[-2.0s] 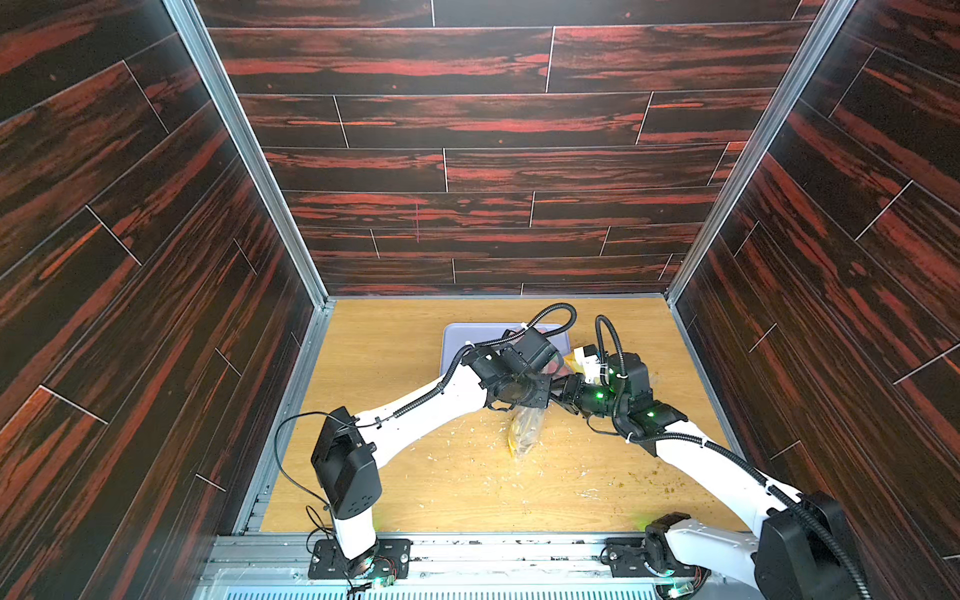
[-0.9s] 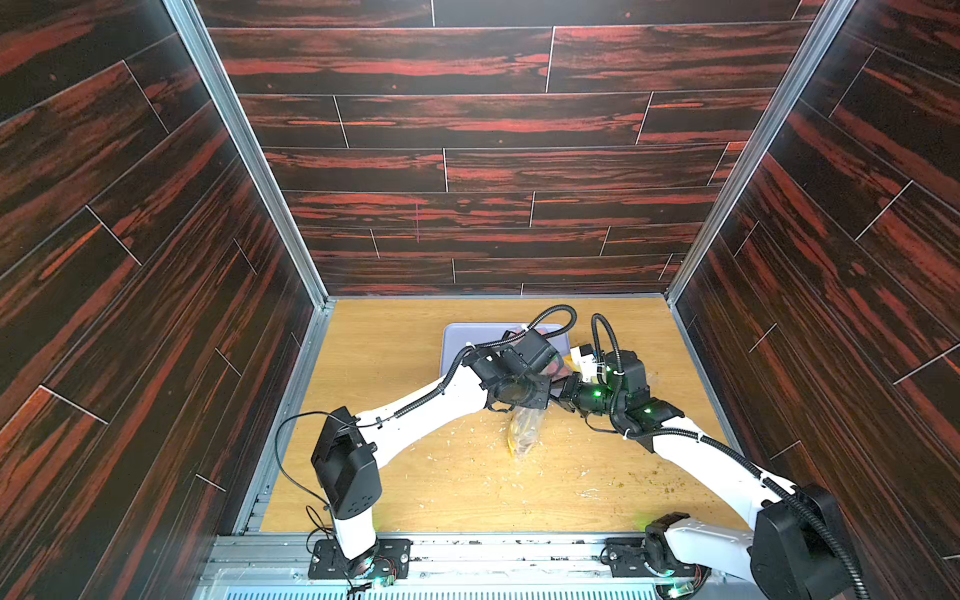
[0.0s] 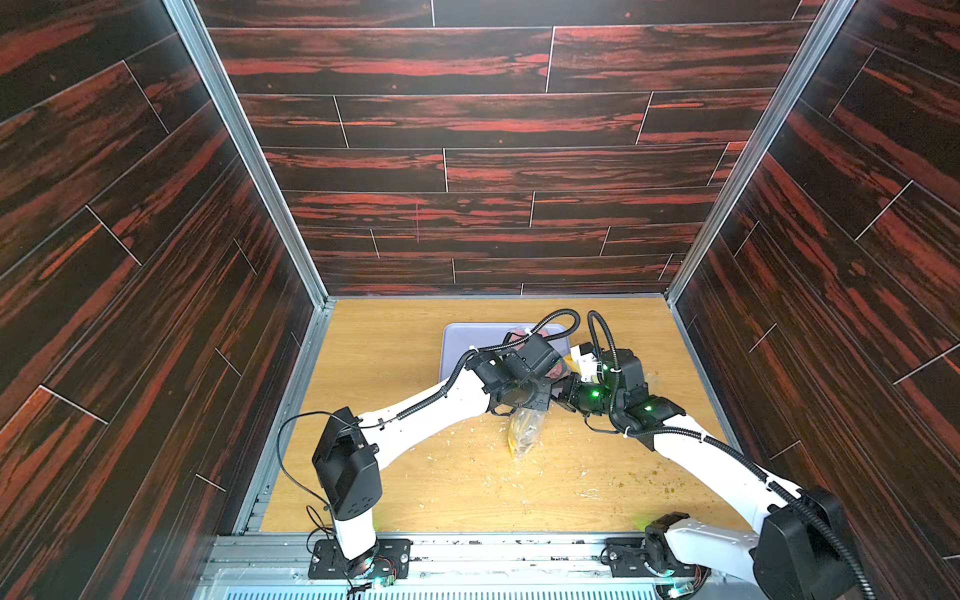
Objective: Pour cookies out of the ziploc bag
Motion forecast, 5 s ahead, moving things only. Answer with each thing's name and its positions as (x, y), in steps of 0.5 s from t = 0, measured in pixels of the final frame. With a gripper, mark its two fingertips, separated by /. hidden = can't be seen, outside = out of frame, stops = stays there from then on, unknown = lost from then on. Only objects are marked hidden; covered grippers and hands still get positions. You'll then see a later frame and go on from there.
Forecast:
clear ziploc bag with yellow print: (526, 426) (526, 424) (525, 420) (524, 417) (523, 412) (530, 415) (533, 419) (536, 424) (542, 429) (547, 433) (550, 438)
small brown and cream cookies: (525, 432) (525, 432) (522, 429) (519, 427) (516, 424) (520, 426) (525, 428) (532, 431) (540, 435) (549, 438) (550, 441)
robot's left gripper: (534, 393)/(535, 393) (532, 393)/(533, 393) (519, 388)/(520, 388) (518, 382)/(519, 382) (518, 383)/(519, 383) (524, 385)/(525, 385) (531, 389)/(532, 389) (535, 391)/(536, 391) (526, 390)/(537, 390) (530, 391)/(541, 391) (510, 405)/(523, 407)
robot's right gripper: (543, 387)/(543, 387) (546, 388)/(546, 388) (551, 396)/(551, 396) (553, 388)/(553, 388) (553, 394)/(553, 394) (550, 384)/(563, 391) (545, 382)/(558, 394) (539, 384)/(551, 400) (540, 385)/(552, 401) (546, 396)/(558, 411) (557, 412)/(571, 425)

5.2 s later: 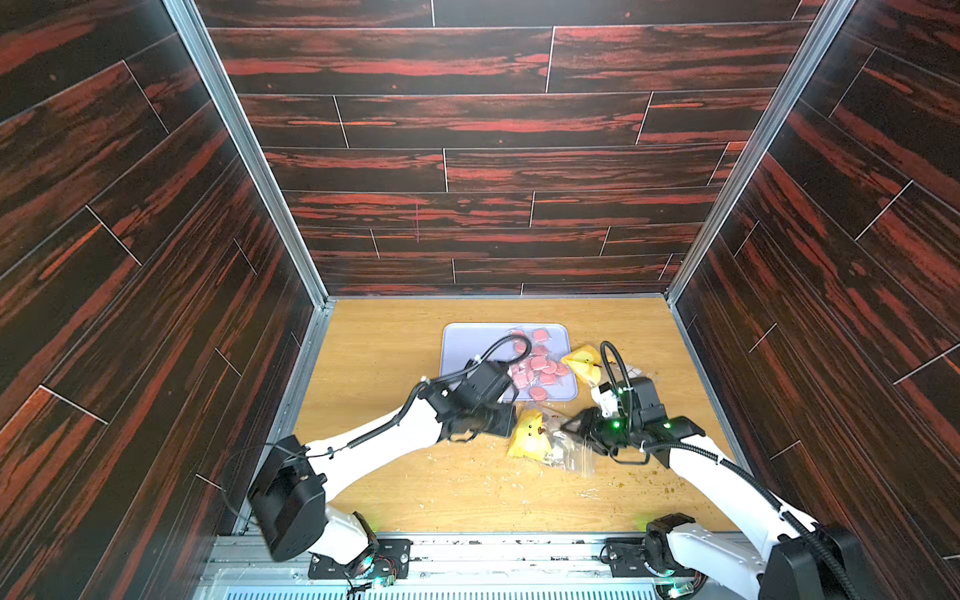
clear ziploc bag with yellow print: (550, 439) (552, 439) (552, 439) (552, 439) (553, 439) (555, 434) (542, 407) (525, 375) (511, 355) (498, 346) (486, 350)
small brown and cream cookies: (550, 442) (552, 442) (552, 442) (552, 442) (552, 442) (551, 438) (537, 409) (517, 377) (500, 356) (486, 348) (475, 351)
robot's left gripper: (499, 419)/(516, 423) (499, 441)/(515, 447) (503, 446)/(517, 451) (506, 455)/(516, 459) (510, 458)/(511, 458) (512, 447)/(513, 447) (496, 415)/(497, 415) (475, 375)/(475, 375) (460, 354)/(461, 353) (448, 342)/(449, 342) (439, 332)/(440, 332)
robot's right gripper: (561, 426)/(572, 435) (568, 439)/(575, 444) (577, 444)/(577, 444) (578, 442)/(578, 442) (579, 442)/(579, 442) (576, 421)/(576, 421) (566, 393)/(566, 393) (547, 354)/(547, 354) (526, 330)/(526, 330) (512, 324)/(512, 324) (508, 325)/(511, 329)

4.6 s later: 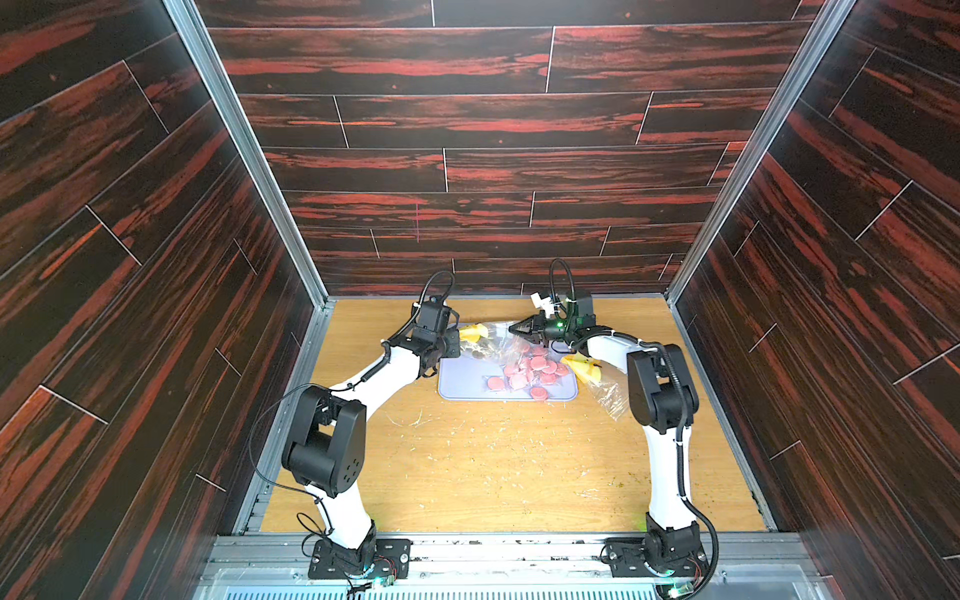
robot's left gripper: (446, 340)/(447, 340) (439, 329)/(440, 329) (450, 318)/(451, 318) (467, 315)/(468, 315) (478, 308)/(479, 308) (480, 302)/(480, 302) (478, 302)/(479, 302) (476, 299)/(477, 299) (474, 306)/(475, 306) (477, 309)/(478, 309) (490, 312)/(490, 312)
robot's right gripper: (510, 325)/(510, 326) (508, 325)/(511, 330) (511, 353)/(516, 361) stops

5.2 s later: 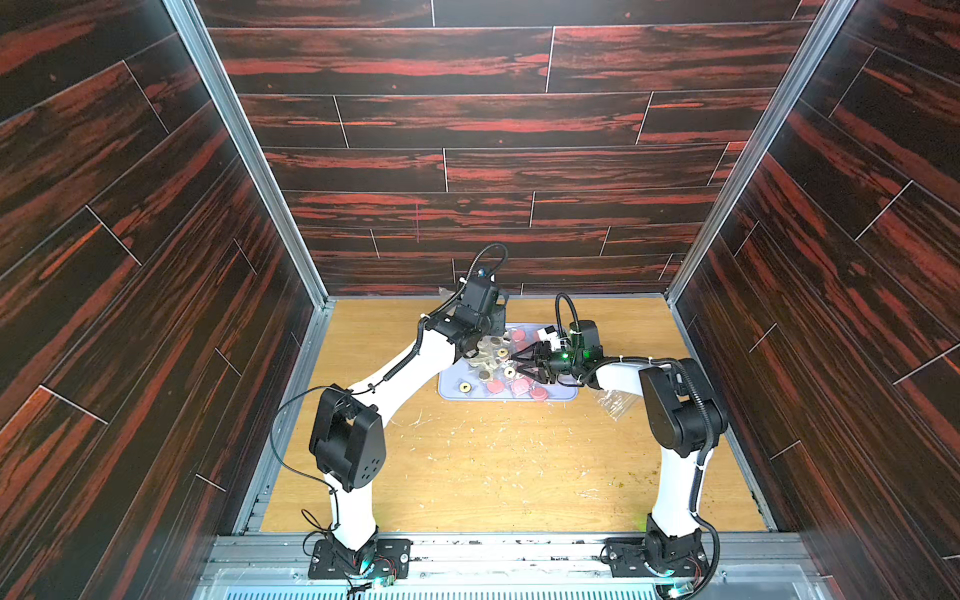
clear ziploc bag with yellow print: (487, 345) (487, 343) (489, 343) (489, 343) (489, 342) (490, 340) (490, 337) (468, 341) (414, 356) (391, 379) (392, 387)
robot's left gripper: (490, 312)/(491, 312) (490, 311)/(491, 311) (497, 312)/(498, 312) (498, 310)/(499, 310) (498, 308)/(499, 309) (498, 306)/(499, 306) (498, 305)/(499, 305) (483, 296)/(484, 296) (412, 318)/(413, 318) (368, 367)/(371, 366) (333, 393)/(374, 379)
robot's right gripper: (511, 356)/(516, 366) (511, 356)/(516, 366) (511, 356)/(516, 367) (511, 356)/(516, 367) (511, 356)/(516, 367) (511, 356)/(516, 367) (511, 356)/(516, 367) (516, 345)/(522, 354) (529, 350)/(540, 357) (548, 370)/(566, 377) (573, 375)/(598, 383)

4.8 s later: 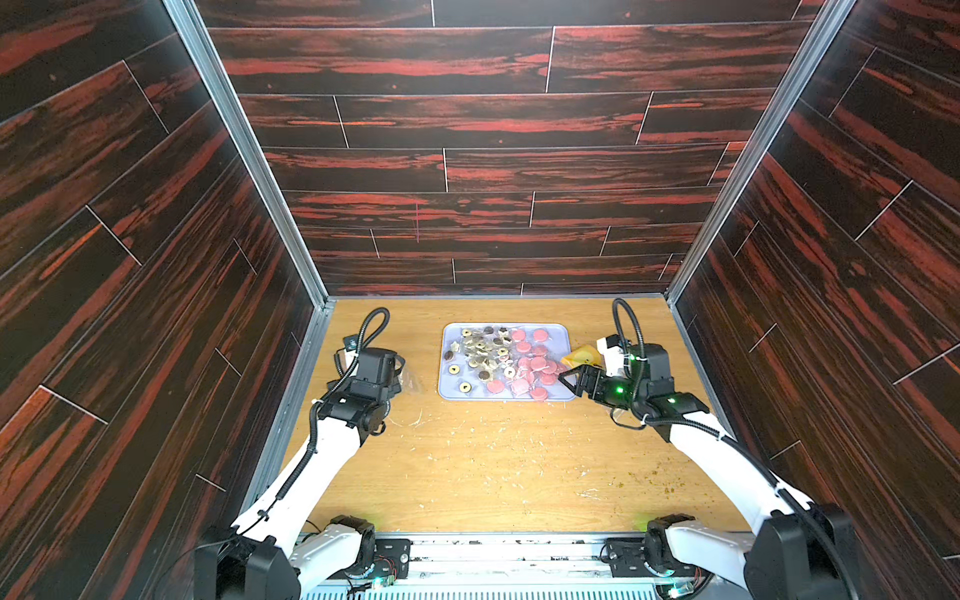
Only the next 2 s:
robot's right gripper: (562, 375)/(584, 383) (611, 372)/(642, 384) (634, 377)/(672, 387) stops

